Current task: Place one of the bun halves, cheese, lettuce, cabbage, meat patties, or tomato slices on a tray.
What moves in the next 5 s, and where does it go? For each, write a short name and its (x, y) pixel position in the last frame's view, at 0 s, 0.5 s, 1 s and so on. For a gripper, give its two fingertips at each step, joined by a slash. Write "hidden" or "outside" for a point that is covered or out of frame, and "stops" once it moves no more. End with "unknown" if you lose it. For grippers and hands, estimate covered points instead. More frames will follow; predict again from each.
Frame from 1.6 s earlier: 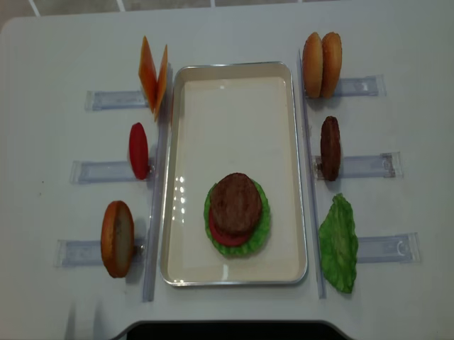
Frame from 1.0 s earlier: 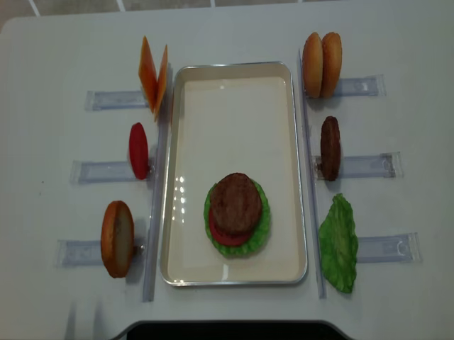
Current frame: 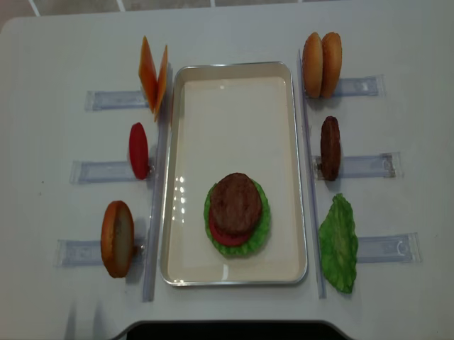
robot's left gripper: outside outside outside outside/(5, 160) outside/(29, 119) (17, 76)/(47, 73) (35, 41)/(62, 38) (73, 40)/(99, 37) (132, 40)/(157, 39) (152, 60)/(175, 59) (159, 82)/(182, 81)

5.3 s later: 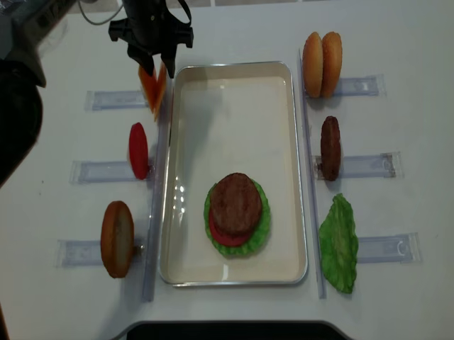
orange cheese slice: (161, 83) (161, 83) (160, 83) (159, 82) (161, 71) (166, 50) (170, 39) (171, 73) (174, 132) (186, 157) (214, 161)
robot's left gripper: (153, 80)/(176, 80) (153, 80)/(175, 80) (157, 80)/(170, 80) (161, 81)/(162, 81) (168, 59)/(169, 59) (177, 38)/(178, 38) (177, 30)/(179, 29) (186, 59)/(187, 59) (176, 127)/(178, 127) (191, 160)/(193, 160) (230, 147)/(231, 147)

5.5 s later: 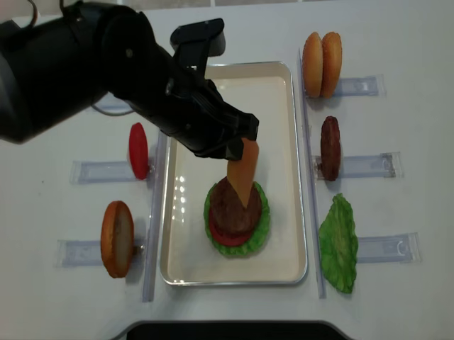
orange cheese slice: (243, 164) (240, 187) (242, 188) (246, 189) (252, 193) (246, 195) (239, 196) (236, 198) (229, 207) (226, 211) (226, 211)
robot's left gripper: (264, 156)/(266, 156) (253, 191)/(254, 191) (258, 188)/(259, 188) (266, 188)/(267, 188) (272, 191)/(273, 191) (269, 190)/(271, 190) (254, 195)/(256, 195) (246, 198)/(247, 198) (216, 204)/(237, 204) (204, 198)/(241, 199) (176, 171)/(215, 182)

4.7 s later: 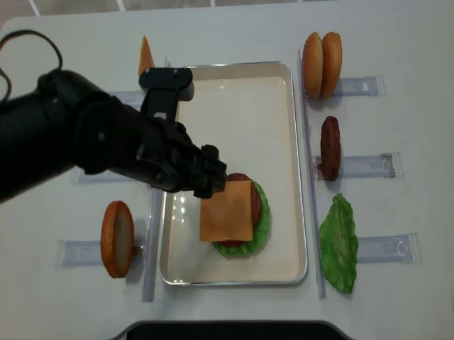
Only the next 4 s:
robot's left gripper: (205, 184)/(243, 187) (150, 161)/(188, 175) (65, 156)/(102, 165) (33, 159)/(70, 161) (7, 160)/(45, 159) outside/(23, 153) outside outside outside

